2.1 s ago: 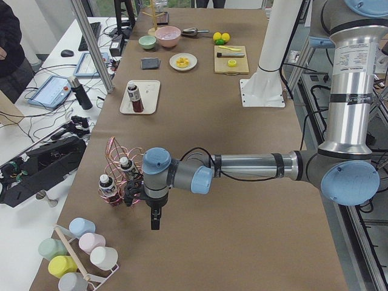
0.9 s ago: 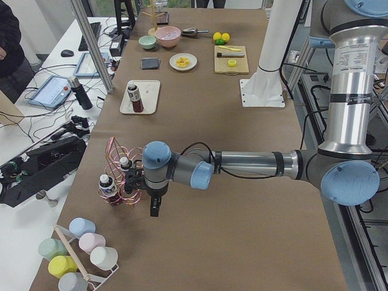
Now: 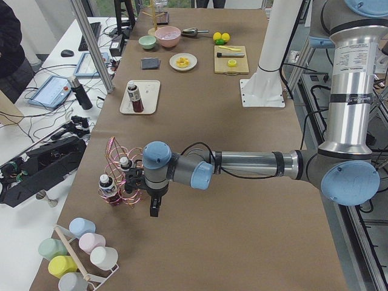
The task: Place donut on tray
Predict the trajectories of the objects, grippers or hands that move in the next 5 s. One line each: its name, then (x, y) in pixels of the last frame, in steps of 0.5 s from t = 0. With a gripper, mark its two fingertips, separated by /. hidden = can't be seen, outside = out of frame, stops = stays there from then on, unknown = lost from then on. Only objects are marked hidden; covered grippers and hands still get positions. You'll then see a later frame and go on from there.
right gripper: outside outside (185, 26)/(185, 24) (185, 32)/(185, 30) (184, 38)/(184, 36) (184, 44)/(184, 42) (184, 49)/(184, 48) (184, 54)/(184, 52) stops

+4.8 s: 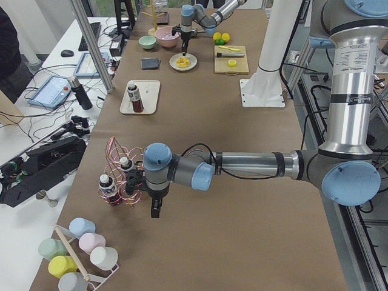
white plate with yellow donut: (183, 62) (182, 61) (175, 56) (165, 48) (153, 57) (145, 67) (143, 76) (142, 82) (142, 85) (142, 88) (142, 89)
right gripper: (184, 56)/(184, 55) (183, 55)/(183, 54) (177, 49)/(177, 47) (168, 40)/(168, 39) (156, 49)/(156, 48) (148, 57)/(148, 56) (146, 66)/(146, 65) (145, 72)/(145, 71) (145, 75)/(145, 74) (145, 78)/(145, 77) (143, 75)/(143, 74)

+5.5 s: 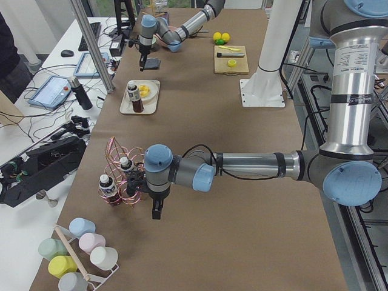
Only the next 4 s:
right gripper: (141, 72)/(142, 70) (158, 52)/(158, 50) (174, 32)/(174, 30) (190, 15)/(190, 14) (198, 10)/(198, 9) outside outside outside outside

